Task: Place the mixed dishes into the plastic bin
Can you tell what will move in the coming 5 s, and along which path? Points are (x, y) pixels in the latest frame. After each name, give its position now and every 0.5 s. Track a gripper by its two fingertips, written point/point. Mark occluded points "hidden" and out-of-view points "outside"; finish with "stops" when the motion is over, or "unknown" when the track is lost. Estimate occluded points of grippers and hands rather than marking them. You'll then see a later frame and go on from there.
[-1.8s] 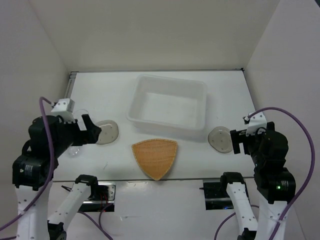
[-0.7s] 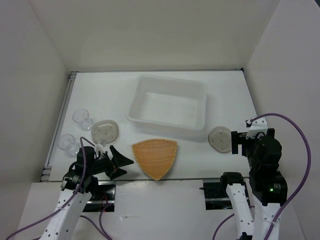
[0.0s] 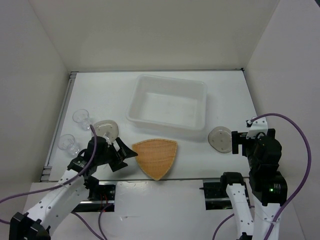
triangular wicker tray: (155, 158) (155, 158) (164, 157) (166, 155) (166, 155) (166, 155) (166, 155) (162, 152) (167, 124) (174, 104) (179, 107)
robot's left gripper: (128, 164)/(137, 155) (135, 165)/(147, 156) (145, 159)/(148, 157) (147, 149)/(147, 149) (141, 163)/(152, 156) (148, 159)/(157, 153) (152, 161)/(156, 158) (153, 159)/(153, 159) (145, 125)/(145, 125) (162, 110)/(162, 110) (170, 111)/(170, 111)

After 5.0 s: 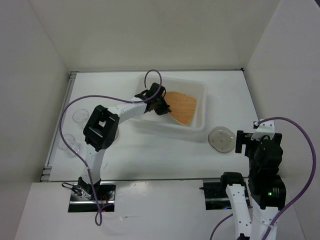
smoky glass plate: (222, 140) (222, 140) (222, 140) (222, 140) (222, 139) (221, 136) (238, 117) (218, 91) (181, 96) (177, 106) (177, 107)
robot's left gripper: (170, 111)/(170, 111) (164, 112)/(176, 105) (141, 99)/(157, 96) (128, 125)/(145, 125) (124, 128)/(141, 127) (123, 129)/(140, 127) (119, 128)/(135, 125) (117, 128)/(133, 124) (108, 136)/(123, 128) (104, 143)/(119, 133) (96, 140)/(105, 125)
robot's right gripper: (243, 138)/(267, 140) (247, 131)/(269, 128) (233, 141)/(250, 133) (227, 139)/(242, 133) (224, 139)/(236, 134) (230, 134)/(230, 134) (254, 111)/(254, 111) (228, 84)/(228, 84) (189, 89)/(189, 89) (182, 100)/(188, 94) (187, 96)/(197, 87)

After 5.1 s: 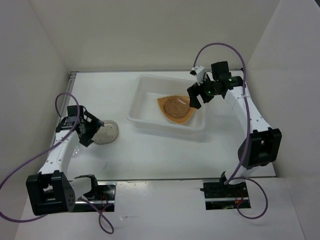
triangular wicker tray: (177, 109) (183, 109) (185, 109) (186, 109) (186, 109) (186, 109) (186, 109) (182, 110) (182, 110) (182, 110) (177, 110)
smoky glass plate: (177, 107) (182, 107) (185, 107) (186, 107) (186, 107) (186, 107) (186, 107) (182, 108) (182, 109) (181, 109) (178, 109)
smoky glass plate: (105, 132) (105, 132) (105, 132) (110, 128) (113, 121) (113, 113) (117, 93) (149, 73) (179, 98) (181, 106) (178, 107)
translucent white plastic bin: (167, 105) (177, 107) (181, 108) (182, 108) (182, 108) (182, 108) (182, 108) (178, 108) stops
robot's left gripper: (93, 140)/(103, 126) (88, 138)/(99, 126) (89, 138)/(100, 128) (98, 135)/(102, 131) (104, 129)/(104, 129) (103, 124)/(103, 124) (107, 98)/(107, 98) (135, 79)/(135, 79) (172, 100)/(172, 100) (168, 109)/(168, 109) (157, 102)/(171, 100)
robot's right gripper: (191, 105)/(201, 96) (214, 117)/(231, 113) (221, 110)/(239, 108) (227, 101)/(245, 99) (232, 108)/(249, 106) (238, 111)/(238, 111) (230, 117)/(230, 117) (219, 122)/(219, 122) (227, 117)/(227, 117) (231, 121)/(231, 121) (231, 121)/(231, 121)

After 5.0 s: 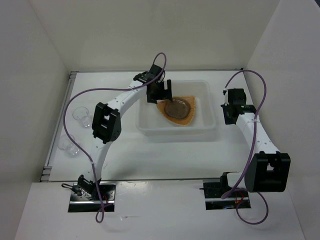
clear plastic cup: (82, 116) (82, 116) (82, 116) (85, 118) (98, 91) (140, 96) (149, 103) (150, 106) stops
robot's left gripper: (157, 102)/(171, 100) (93, 92)/(105, 81) (83, 111)/(95, 102) (90, 114)/(94, 112) (100, 88)/(100, 88) (158, 90)/(158, 90) (156, 103)/(156, 103) (153, 105)/(158, 107) (112, 84)/(131, 83) (73, 135)/(90, 127) (73, 138)/(87, 129)

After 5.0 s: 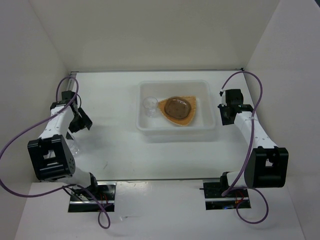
clear plastic cup: (69, 145) (77, 138) (97, 115) (138, 114) (148, 116) (149, 116) (149, 115) (151, 116) stops
robot's left gripper: (73, 139)/(87, 130) (80, 136)/(80, 136) (111, 96)/(111, 96) (157, 110)/(157, 110) (155, 117)/(155, 117) (150, 109)/(163, 115) (138, 96)/(154, 98) (141, 101)/(156, 102) (135, 90)/(151, 90) (113, 114)/(129, 109) (110, 121)/(125, 116)
robot's right gripper: (225, 123)/(229, 122) (225, 123)/(229, 122) (225, 123)/(229, 122) (225, 123)/(229, 122) (225, 123)/(229, 122) (226, 123)/(229, 122) (224, 123)/(228, 122) (223, 123)/(227, 122) (191, 101)/(201, 88) (164, 111)/(169, 99) (158, 108)/(162, 96)

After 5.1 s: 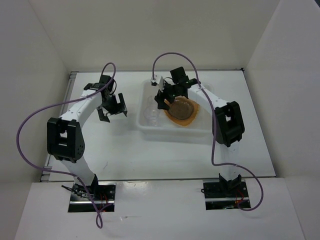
clear plastic cup: (153, 105) (152, 105) (152, 105) (151, 104) (150, 99) (150, 94) (154, 97) (153, 97) (150, 95) stops
robot's left gripper: (110, 121)/(126, 116) (111, 124)/(126, 118) (110, 127)/(126, 121) (110, 128)/(125, 122) (109, 130)/(125, 124) (110, 132)/(125, 126) (108, 136)/(123, 130) (108, 136)/(123, 129) (106, 133)/(121, 126) (96, 110)/(113, 103) (99, 111)/(116, 106)
robot's right gripper: (158, 108)/(161, 96) (158, 111)/(161, 99) (154, 107)/(159, 97) (154, 102)/(157, 98) (154, 94)/(154, 94) (153, 92)/(153, 92) (157, 92)/(157, 92) (154, 97)/(157, 89) (151, 77)/(162, 65) (176, 57)/(193, 48) (200, 71)/(220, 60)

